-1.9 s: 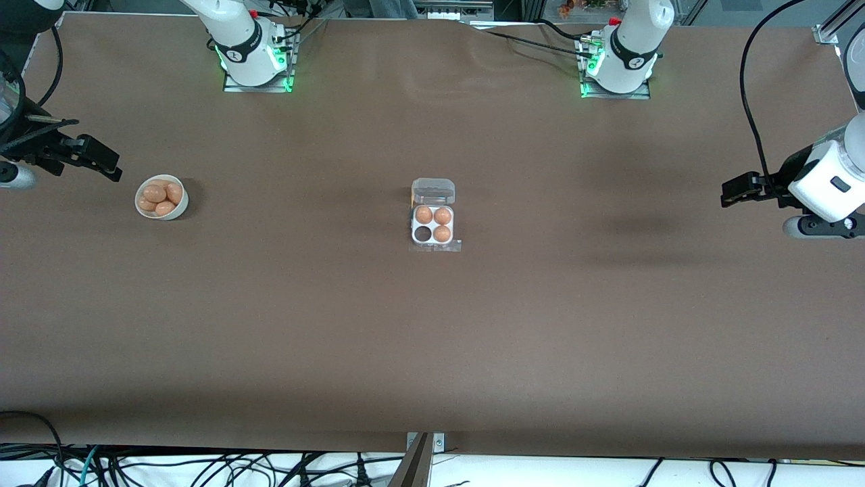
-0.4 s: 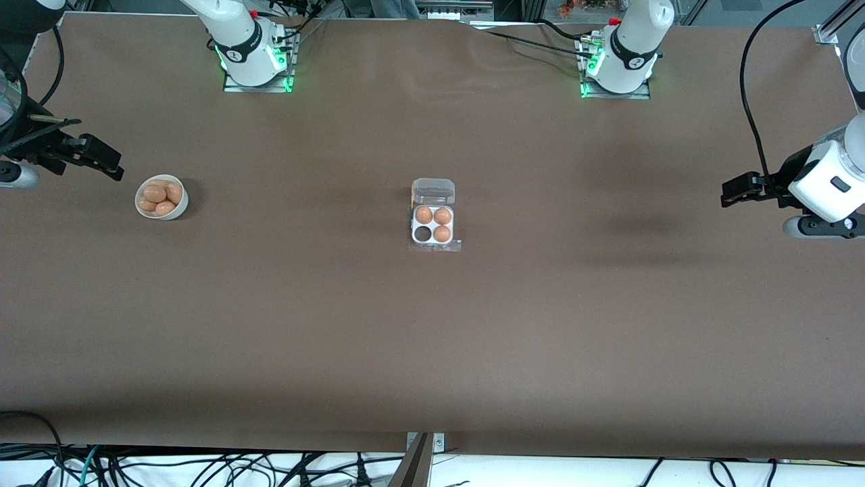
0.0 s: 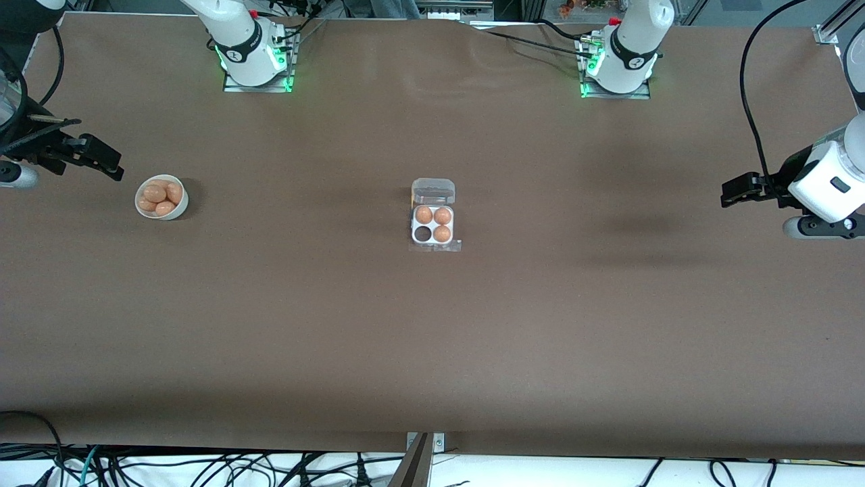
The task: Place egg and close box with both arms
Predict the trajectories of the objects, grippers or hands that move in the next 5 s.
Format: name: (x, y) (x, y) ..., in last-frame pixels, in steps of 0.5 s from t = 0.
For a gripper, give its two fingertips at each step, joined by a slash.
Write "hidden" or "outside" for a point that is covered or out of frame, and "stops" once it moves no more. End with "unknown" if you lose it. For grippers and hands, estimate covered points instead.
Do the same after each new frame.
robot's right gripper: (65, 171)/(118, 176) (65, 170)/(118, 176) (65, 170)/(119, 176) (69, 171)/(122, 176) (93, 176)/(140, 182) (125, 199)/(164, 205) (122, 199)/(158, 202) (134, 198)/(169, 200) (135, 195)/(170, 198) (136, 193)/(165, 195) (140, 193)/(163, 195)

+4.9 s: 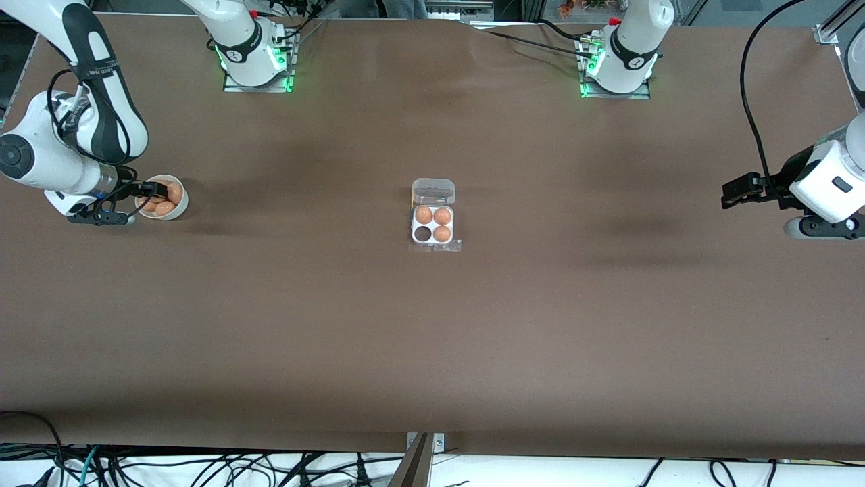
brown egg: (154, 193) (153, 193) (151, 192) (155, 195) (200, 208) (286, 217) (345, 220) (404, 224) (423, 228) stops
robot's right gripper: (140, 193)/(163, 195) (144, 194)/(162, 195) (144, 192)/(161, 193) (138, 197)/(157, 197) (182, 208)/(201, 209) (282, 219)/(301, 223) (353, 214)/(371, 220) (402, 215)/(419, 221) (411, 226)/(428, 232) stops

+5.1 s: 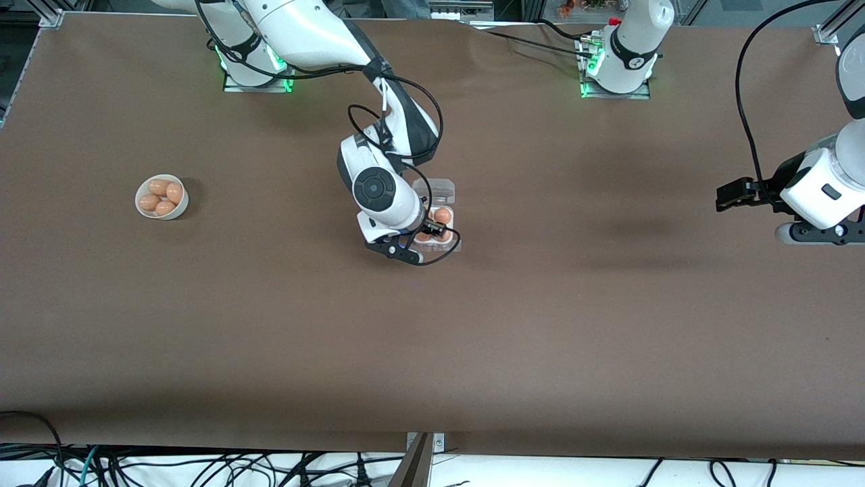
robot's left gripper: (720, 206)/(773, 206) (695, 204)/(745, 207) (616, 182)/(636, 185) (534, 163)/(537, 163) (489, 146)/(493, 147) (464, 146)/(467, 146) (445, 148)/(448, 149) (434, 166)/(435, 166) (427, 186)/(430, 186) (451, 232)/(460, 232) (537, 268)/(579, 262)
robot's right gripper: (411, 225)/(435, 233) (394, 237)/(427, 250) (357, 256)/(391, 272) (300, 257)/(337, 271) (200, 231)/(244, 237) (120, 193)/(170, 195) (90, 149)/(142, 153) (89, 158)/(139, 163) stops

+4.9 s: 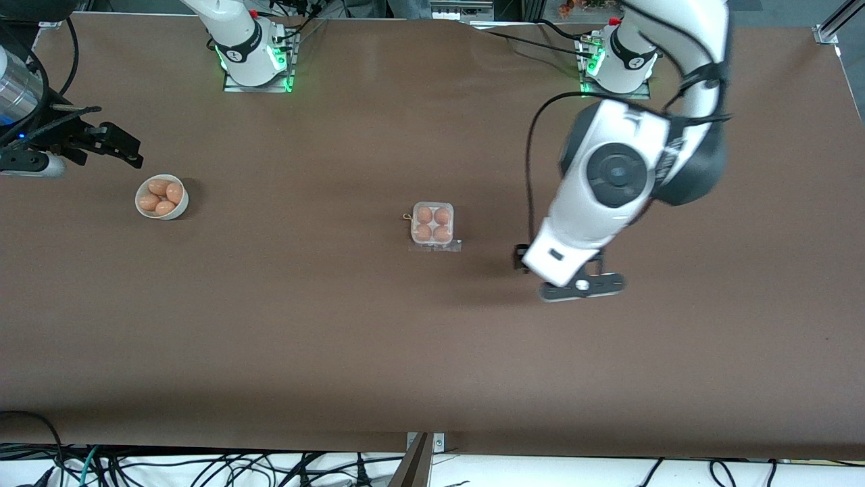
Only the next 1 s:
robot's left gripper: (526, 268)/(564, 263) (632, 272)/(681, 265) (730, 260)/(784, 256)

